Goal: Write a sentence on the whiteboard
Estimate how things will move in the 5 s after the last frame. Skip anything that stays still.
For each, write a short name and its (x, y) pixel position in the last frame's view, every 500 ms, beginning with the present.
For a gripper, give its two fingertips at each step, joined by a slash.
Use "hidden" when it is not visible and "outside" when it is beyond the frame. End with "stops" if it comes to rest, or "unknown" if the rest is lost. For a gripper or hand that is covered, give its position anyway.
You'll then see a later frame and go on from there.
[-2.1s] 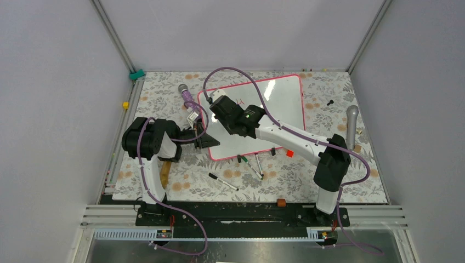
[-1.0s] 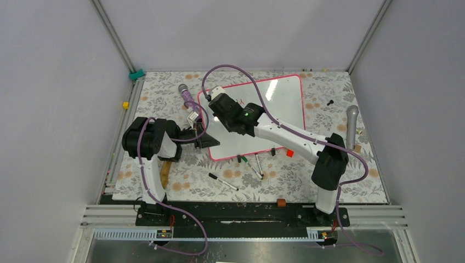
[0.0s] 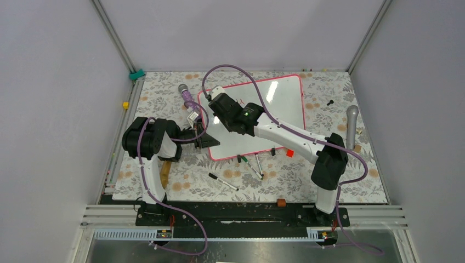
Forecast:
red marker pen: (214, 114) (216, 114) (219, 116) (221, 118) (222, 118) (221, 113) (222, 112) (224, 112) (227, 112) (233, 112) (235, 110)
robot's right gripper: (233, 121)/(234, 120) (234, 121)/(236, 120) (237, 123)/(239, 122) (238, 127)/(240, 126) (239, 127)/(240, 126) (238, 121)/(239, 120) (239, 120)/(240, 119) (242, 117)/(243, 116) (244, 122)/(245, 121) (244, 125)/(246, 124) (248, 119)/(249, 118)

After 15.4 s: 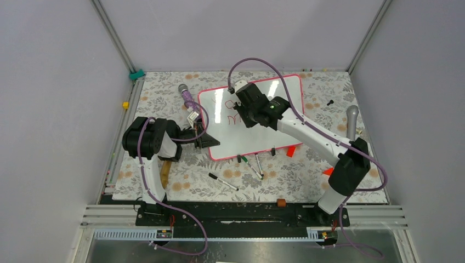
red marker pen: (235, 108) (244, 106) (243, 107) (241, 106) (242, 105) (244, 104) (250, 99) (250, 102) (247, 103) (244, 103) (243, 102)
robot's right gripper: (247, 120)/(248, 119) (256, 114)/(257, 113) (257, 116)/(258, 115) (255, 115)/(257, 114) (257, 115)/(258, 114) (258, 114)/(260, 113) (261, 108)/(263, 107) (259, 110)/(261, 109) stops

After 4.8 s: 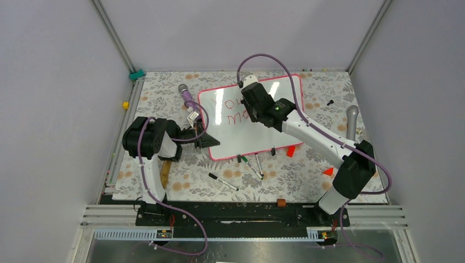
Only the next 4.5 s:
red marker pen: (243, 102) (243, 102) (244, 105) (244, 108) (246, 108) (249, 105) (250, 103) (250, 102) (251, 100) (251, 97)
robot's right gripper: (255, 111)/(257, 111) (256, 111)/(257, 111) (257, 117)/(258, 116) (257, 119)/(259, 118) (259, 120)/(261, 119) (262, 114)/(263, 113) (262, 114)/(264, 113) (262, 113)/(264, 112) (265, 112)/(266, 111) (265, 107)/(267, 107)

